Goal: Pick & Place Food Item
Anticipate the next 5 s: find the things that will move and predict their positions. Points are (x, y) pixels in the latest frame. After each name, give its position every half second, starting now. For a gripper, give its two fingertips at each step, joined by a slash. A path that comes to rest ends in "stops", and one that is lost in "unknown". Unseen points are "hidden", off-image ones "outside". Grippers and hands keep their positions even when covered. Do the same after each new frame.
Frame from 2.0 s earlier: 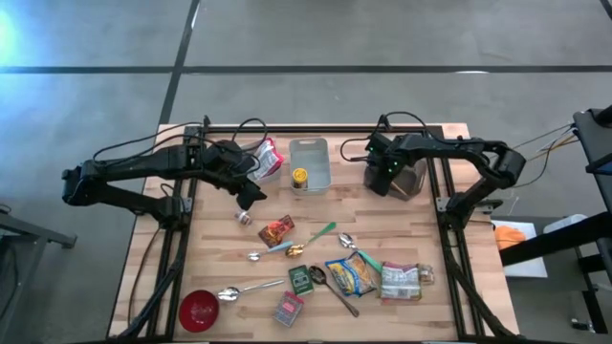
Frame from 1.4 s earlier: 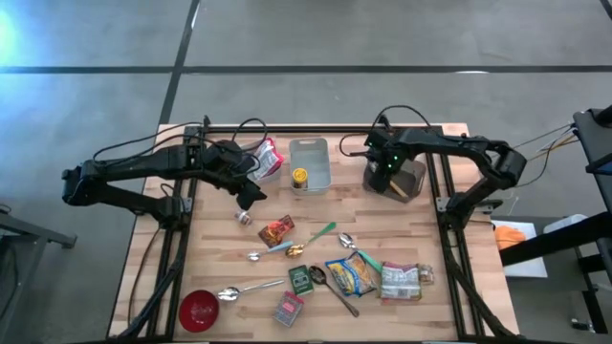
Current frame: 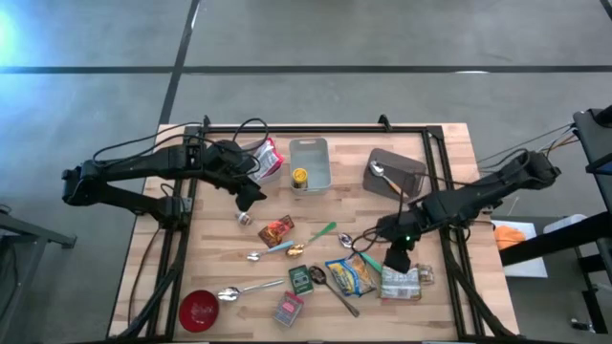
green and silver snack pouch: (401, 283) (401, 283) (402, 284) (401, 284) (401, 284) (401, 284) (401, 284) (394, 273) (387, 262) (374, 245) (356, 223)
blue and yellow snack bag: (351, 274) (351, 274) (351, 274) (351, 274) (351, 274) (351, 274) (351, 274) (347, 273) (344, 272) (339, 270) (335, 269)
robot's left gripper: (260, 189)/(266, 198) (260, 189)/(266, 198) (260, 189)/(266, 198) (260, 189)/(266, 197) (261, 189)/(267, 197) (261, 189)/(267, 197) (261, 189)/(267, 197) (261, 189)/(267, 197) (263, 190)/(268, 198) (278, 183)/(280, 192) (288, 185)/(290, 196)
robot's right gripper: (387, 265)/(390, 256) (388, 272)/(390, 263) (387, 275)/(388, 267) (383, 277)/(383, 268) (380, 270)/(380, 262) (381, 274)/(381, 266) (380, 275)/(381, 268) (381, 272)/(381, 272) (381, 257)/(381, 257) (371, 233)/(371, 233) (356, 210)/(356, 210)

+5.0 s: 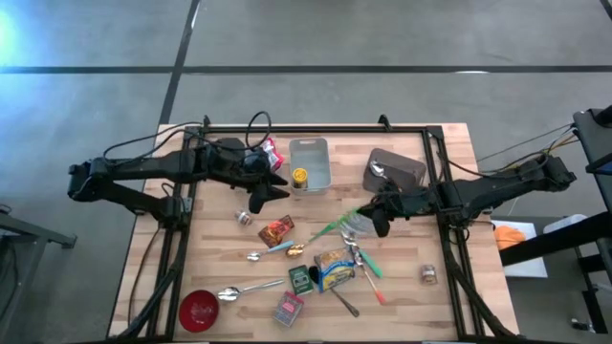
green and silver snack pouch: (356, 223) (347, 199) (343, 183) (340, 187) (337, 190) (336, 191) (336, 192) (337, 193) (339, 194) (335, 196) (319, 189)
robot's left gripper: (288, 185)/(290, 196) (306, 185)/(307, 198) (316, 187)/(316, 201) (316, 186)/(316, 203) (315, 187)/(315, 208) (315, 185)/(316, 206) (320, 179)/(320, 201) (320, 186)/(320, 194) (320, 192)/(320, 192) (317, 194)/(317, 194) (305, 188)/(305, 188)
robot's right gripper: (356, 210)/(356, 210) (350, 188)/(350, 188) (350, 173)/(350, 173) (341, 178)/(341, 178) (339, 179)/(339, 179) (341, 182)/(341, 182) (338, 180)/(338, 180) (338, 181)/(338, 181) (338, 184)/(338, 184) (338, 184)/(338, 183) (336, 183)/(338, 172)

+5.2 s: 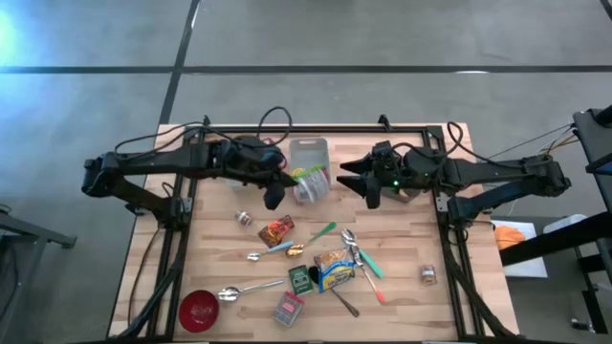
green and silver snack pouch: (310, 184) (267, 148) (247, 145) (244, 159) (249, 163) stops
robot's left gripper: (296, 182)/(296, 182) (258, 151)/(258, 151) (246, 146)/(246, 146) (245, 158)/(245, 158) (256, 164)/(256, 164) (261, 164)/(263, 165) (260, 165)/(271, 167) (260, 149)/(271, 154) (260, 149)/(269, 156) (264, 157)/(270, 167) (262, 160)/(268, 169)
robot's right gripper: (336, 178)/(340, 167) (336, 177)/(340, 166) (336, 177)/(340, 166) (337, 185)/(340, 173) (338, 188)/(342, 175) (338, 189)/(342, 176) (338, 189)/(342, 176) (351, 199)/(360, 192) (369, 239)/(380, 230) (372, 259)/(383, 248) (404, 269)/(420, 262)

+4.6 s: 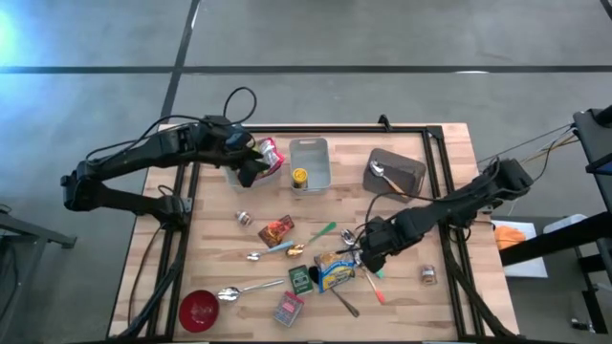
small clear spice jar: (428, 274) (428, 274) hidden hidden hidden hidden (349, 247) (330, 239) (316, 236) (308, 238) (308, 239)
robot's left gripper: (264, 158)/(270, 167) (262, 159)/(269, 169) (268, 156)/(273, 166) (269, 157)/(274, 166) (269, 156)/(274, 166) (286, 169)/(286, 181) (304, 190)/(299, 206) (313, 208)/(304, 226) (319, 212)/(307, 236) (318, 226)/(301, 250) (311, 234)/(303, 244)
robot's right gripper: (377, 259)/(390, 249) (410, 273)/(426, 267) (420, 282)/(437, 276) (417, 283)/(432, 277) (417, 282)/(427, 278) (377, 268)/(383, 261) (343, 250)/(345, 241) (327, 246)/(324, 240) (316, 240)/(312, 237) (305, 241)/(300, 238) (304, 240)/(300, 237)

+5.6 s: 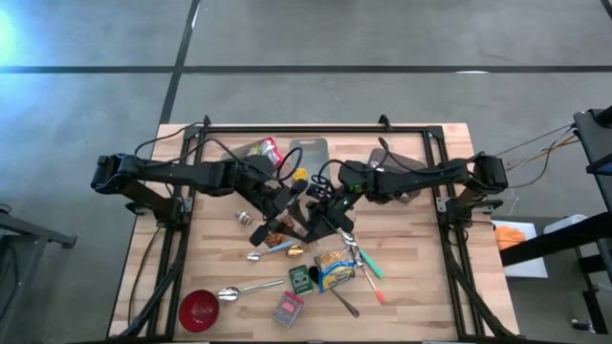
small clear spice jar: (309, 240) (311, 240) (311, 239) (312, 242) (312, 243) (309, 240) (305, 238) (305, 240) (302, 221) (300, 203) (299, 183)
robot's left gripper: (310, 233)/(303, 242) (313, 229)/(297, 249) (316, 227)/(300, 247) (311, 234)/(304, 242) (310, 234)/(303, 242) (312, 229)/(298, 248) (311, 232)/(300, 246) (310, 234)/(300, 245) (306, 233)/(297, 244) (294, 203)/(289, 214) (294, 173)/(295, 183)
robot's right gripper: (305, 240)/(300, 237) (311, 242)/(305, 240) (309, 241)/(303, 239) (308, 240)/(302, 238) (307, 241)/(301, 239) (302, 239)/(298, 236) (303, 239)/(299, 237) (303, 240)/(298, 237) (303, 239)/(296, 234) (299, 222)/(295, 217) (326, 192)/(330, 183)

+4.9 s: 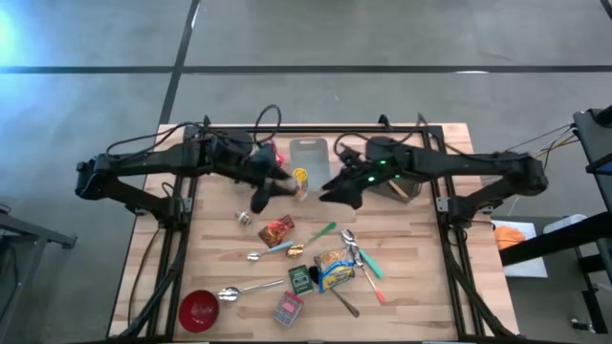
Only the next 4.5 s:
small clear spice jar: (297, 188) (300, 162) (299, 146) hidden hidden hidden hidden hidden hidden hidden
robot's left gripper: (294, 181)/(294, 192) (296, 152)/(300, 159) (298, 144)/(302, 152) (295, 143)/(299, 151) (297, 146)/(300, 155) (297, 151)/(299, 160) (297, 154)/(299, 164) (294, 148)/(298, 162) (291, 141)/(298, 155) (294, 151)/(300, 167)
robot's right gripper: (320, 198)/(322, 189) (339, 185)/(343, 176) (344, 185)/(350, 177) (354, 186)/(359, 177) (353, 189)/(359, 181) (354, 194)/(360, 185) (354, 196)/(360, 186) (355, 196)/(360, 187) (368, 219)/(379, 210) (370, 245)/(377, 238)

